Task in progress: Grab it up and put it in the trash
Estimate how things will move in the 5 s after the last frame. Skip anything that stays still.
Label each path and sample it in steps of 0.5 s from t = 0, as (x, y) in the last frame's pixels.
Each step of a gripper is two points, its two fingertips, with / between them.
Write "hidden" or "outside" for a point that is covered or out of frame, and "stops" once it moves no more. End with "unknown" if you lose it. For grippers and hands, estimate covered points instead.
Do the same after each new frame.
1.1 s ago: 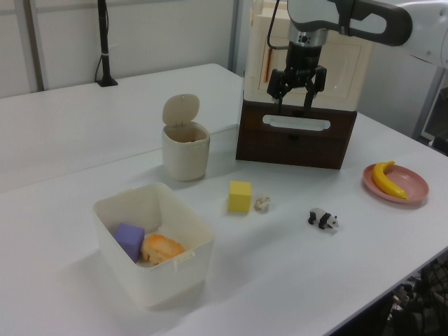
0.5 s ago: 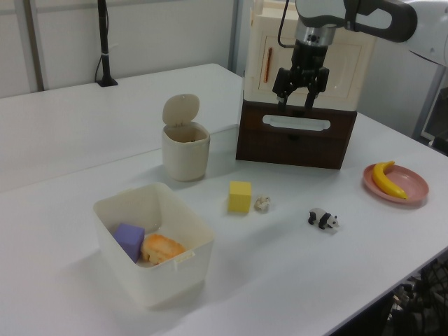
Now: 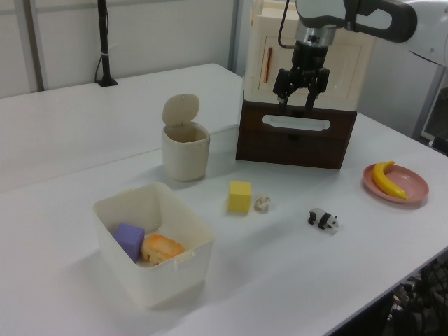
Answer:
crumpled paper ball: (262, 203) (262, 203) (262, 203) (262, 203) (262, 203) (262, 203) (262, 203) (261, 197) (257, 165) (253, 144) (223, 124)
yellow cube: (239, 197) (239, 197) (239, 197) (239, 197) (239, 197) (239, 197) (239, 196) (238, 195) (231, 192) stops
gripper: (308, 109)/(282, 112) (307, 111)/(281, 114) (290, 143)/(269, 154) (278, 163)/(270, 180) (266, 189)/(255, 207) (266, 190)/(255, 208) (267, 196)/(259, 213) (261, 203)/(259, 207) (255, 167)/(253, 170) (255, 145)/(251, 148) (222, 122)/(218, 125)

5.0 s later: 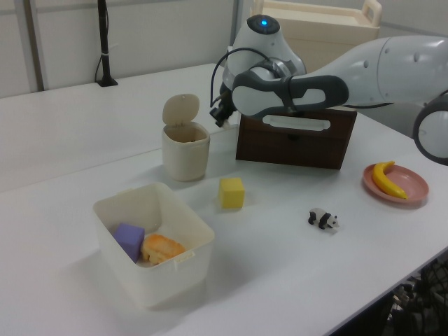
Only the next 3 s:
crumpled paper ball: (225, 124) (197, 127) (193, 129) (195, 137) hidden hidden hidden
gripper: (224, 123)/(221, 126) (196, 124)/(193, 126) (191, 125)/(188, 128) (200, 128)/(193, 135) (207, 118)/(190, 136) (224, 98)/(204, 115) (283, 107)/(258, 121)

